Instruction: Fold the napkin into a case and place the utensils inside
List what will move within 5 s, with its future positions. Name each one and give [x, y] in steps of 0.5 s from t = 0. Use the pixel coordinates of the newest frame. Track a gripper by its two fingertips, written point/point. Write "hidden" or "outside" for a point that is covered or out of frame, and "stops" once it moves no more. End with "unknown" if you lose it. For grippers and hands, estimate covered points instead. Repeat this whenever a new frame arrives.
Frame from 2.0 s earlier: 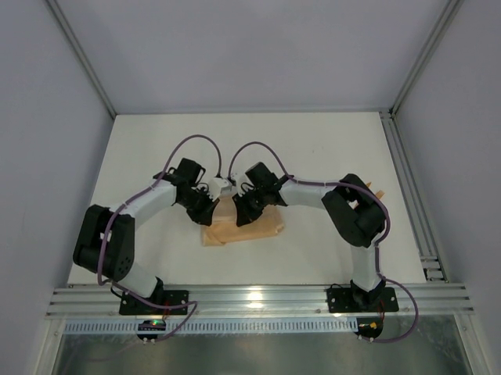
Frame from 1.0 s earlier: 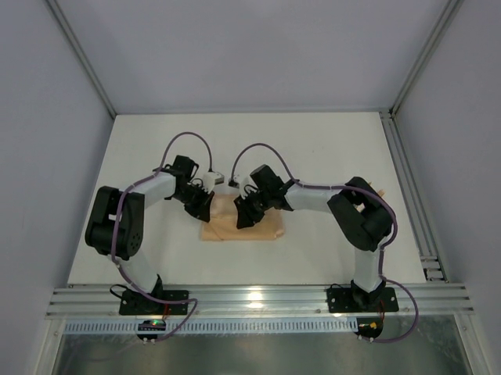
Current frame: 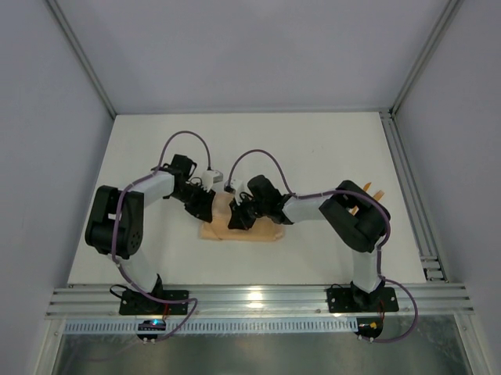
robot's right gripper: [229, 227]/[229, 227] [230, 226]/[230, 226] [230, 226]/[230, 226] [230, 226]/[230, 226] [230, 225]/[230, 225] [233, 197]/[238, 190] [240, 195]/[247, 189] [239, 203]/[242, 201] [242, 206]/[242, 206] [242, 205]/[242, 205] [239, 211]/[239, 211]

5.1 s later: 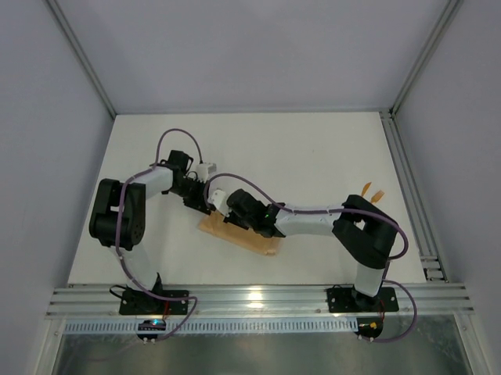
robot's left gripper: [210, 213]/[210, 213] [210, 213]/[210, 213] [210, 213]/[210, 213] [206, 212]/[207, 212] [191, 203]/[196, 205] [182, 202]/[188, 209] [196, 219]/[194, 233] [206, 211]/[204, 222] [208, 220]/[206, 229] [208, 223]/[208, 223] [209, 220]/[209, 220]
robot's right gripper: [237, 214]/[237, 214] [231, 226]/[231, 226] [231, 236]/[231, 236] [230, 234]/[230, 234] [230, 229]/[230, 229] [232, 225]/[232, 225] [234, 225]/[234, 225] [234, 225]/[234, 225] [235, 225]/[235, 225] [234, 228]/[235, 224] [232, 232]/[237, 217]

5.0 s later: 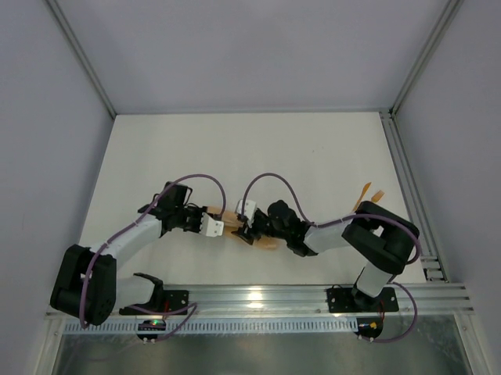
robot's left gripper: [209, 220]/[209, 220] [210, 220]/[210, 220] [209, 220]/[209, 220] [210, 220]/[210, 220] [210, 218]/[210, 218] [211, 218]/[211, 218] [210, 222]/[210, 224] [206, 233]/[205, 235] [213, 228]/[211, 232] [210, 222]/[207, 226] [210, 228]/[208, 230]
robot's right gripper: [231, 231]/[237, 216] [218, 229]/[222, 213] [215, 224]/[219, 210] [218, 224]/[221, 211] [222, 231]/[225, 219] [219, 229]/[222, 216] [220, 223]/[221, 222] stops

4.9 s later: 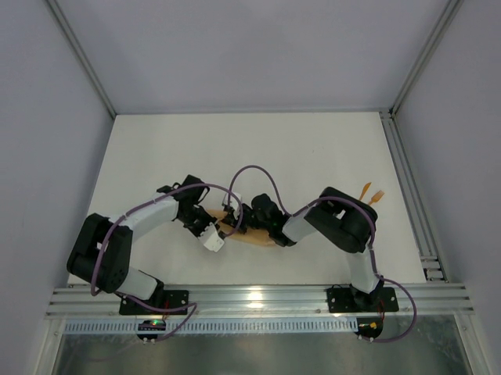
robot's right gripper: [222, 220]/[222, 220] [222, 221]/[222, 220] [222, 221]/[222, 221] [226, 221]/[226, 220] [228, 219]/[228, 218] [227, 219]/[231, 212] [228, 224]/[231, 218] [230, 220]/[230, 220] [230, 214]/[230, 214] [232, 214]/[232, 214] [233, 219]/[233, 219]

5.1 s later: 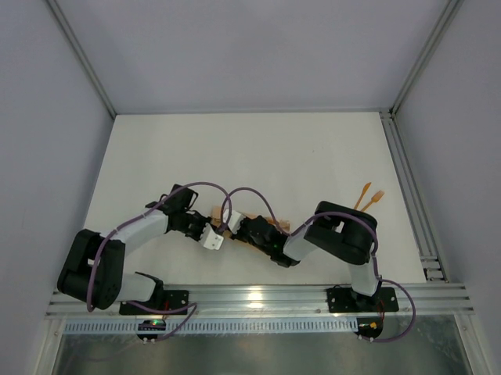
orange cloth napkin: [250, 230] [250, 230] [248, 235] [243, 243] [237, 240] [235, 237] [236, 237] [235, 237] stops
robot's left gripper: [212, 230]/[212, 230] [214, 226]/[214, 226] [212, 224]/[212, 224] [204, 211]/[204, 211] [196, 200]/[197, 205] [185, 201]/[191, 205] [199, 217]/[204, 221] [202, 209]/[205, 211] [207, 212]/[207, 212] stops

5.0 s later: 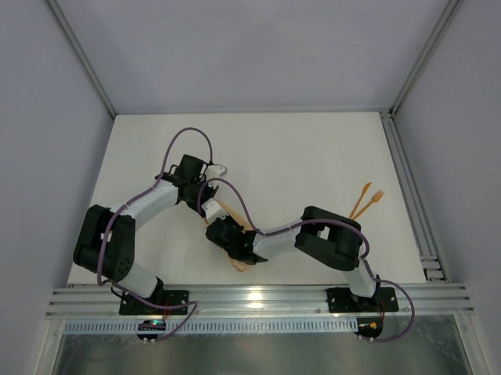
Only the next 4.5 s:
orange cloth napkin: [233, 234] [233, 234] [233, 234] [233, 237] [233, 240] [233, 243] [232, 243] [228, 242] [221, 241] [221, 240]
robot's left gripper: [210, 211]/[210, 211] [210, 210]/[214, 213] [203, 202]/[213, 209] [210, 212]/[212, 213] [211, 211]/[211, 211] [211, 211]/[211, 211] [211, 211]/[211, 211] [211, 210]/[211, 210] [213, 207]/[213, 207] [213, 206]/[213, 206]
robot's right gripper: [226, 220]/[226, 220] [226, 221]/[226, 220] [226, 220]/[226, 220] [226, 220]/[226, 220] [224, 227]/[233, 219] [228, 246]/[236, 234] [250, 254]/[261, 244] [247, 248]/[247, 248] [235, 264]/[236, 260] [228, 237]/[234, 224]

